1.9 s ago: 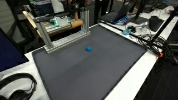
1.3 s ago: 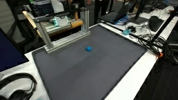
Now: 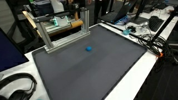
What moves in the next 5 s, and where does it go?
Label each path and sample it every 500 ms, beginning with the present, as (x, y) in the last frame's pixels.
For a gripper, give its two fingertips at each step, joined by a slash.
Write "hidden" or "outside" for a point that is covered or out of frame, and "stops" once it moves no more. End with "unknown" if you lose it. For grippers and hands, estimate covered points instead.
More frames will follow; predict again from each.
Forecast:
gripper: outside (71, 1)/outside (71, 4)/(81, 2) (71, 6)/(80, 4) (70, 7)/(80, 5) (70, 7)/(80, 6) (72, 8)/(78, 7) stops

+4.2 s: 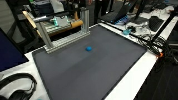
wooden hand roller: (76, 21) (76, 21) (77, 20) (83, 18) (88, 24) (88, 26) (88, 33) (89, 38) (89, 42) (89, 44) (89, 44)
gripper: (72, 7)/(78, 7) (72, 7)/(77, 6) (73, 7)/(78, 6) (77, 1)/(82, 1) (83, 7)/(88, 6) (84, 9)/(89, 8) (85, 19)/(90, 18) (85, 27)/(90, 26) (86, 31)/(91, 30) stops

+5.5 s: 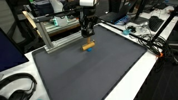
wooden hand roller: (88, 44) (89, 44) (89, 45) (91, 47) (92, 49) (93, 47) (92, 42) (92, 39) (90, 42) (89, 45) (89, 45)
gripper: (86, 33)/(91, 31) (87, 34)/(91, 32) (87, 34)/(92, 32) (88, 35)/(93, 33) (90, 39)/(95, 37) (91, 38)/(95, 36) (91, 23)/(96, 21) (88, 27)/(93, 25) (87, 33)/(92, 31) (87, 34)/(92, 33) (87, 35)/(92, 33)

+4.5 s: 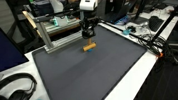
wooden hand roller: (89, 45) (89, 45) (90, 45) (90, 46) (90, 46) (90, 46) (91, 47) (93, 49) (92, 42) (91, 35) (90, 31)
gripper: (87, 34)/(92, 33) (87, 35)/(92, 33) (87, 35)/(92, 33) (87, 35)/(92, 33) (88, 36)/(93, 34) (88, 37)/(93, 34) (89, 37)/(94, 35) (90, 39)/(95, 36) (90, 38)/(95, 36) (90, 23)/(93, 21) (90, 16)/(91, 13)

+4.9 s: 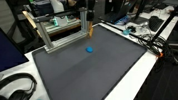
wooden hand roller: (90, 30) (90, 31) (90, 33) (89, 38) (89, 42) (90, 44) (90, 46) (90, 47) stops
gripper: (90, 16)/(91, 13) (90, 16)/(91, 14) (90, 20)/(90, 17) (91, 24)/(89, 21) (90, 30)/(88, 26) (92, 35)/(90, 31) (92, 36)/(90, 33) (92, 37)/(90, 33) stops

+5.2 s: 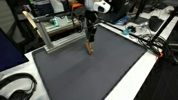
gripper: (90, 37)/(89, 34) (90, 37)/(88, 34) (90, 37)/(89, 34) (91, 37)/(89, 34) (92, 37)/(89, 34) (94, 36)/(91, 33) (94, 36)/(91, 33) (94, 36)/(92, 33) (95, 36)/(92, 33) stops

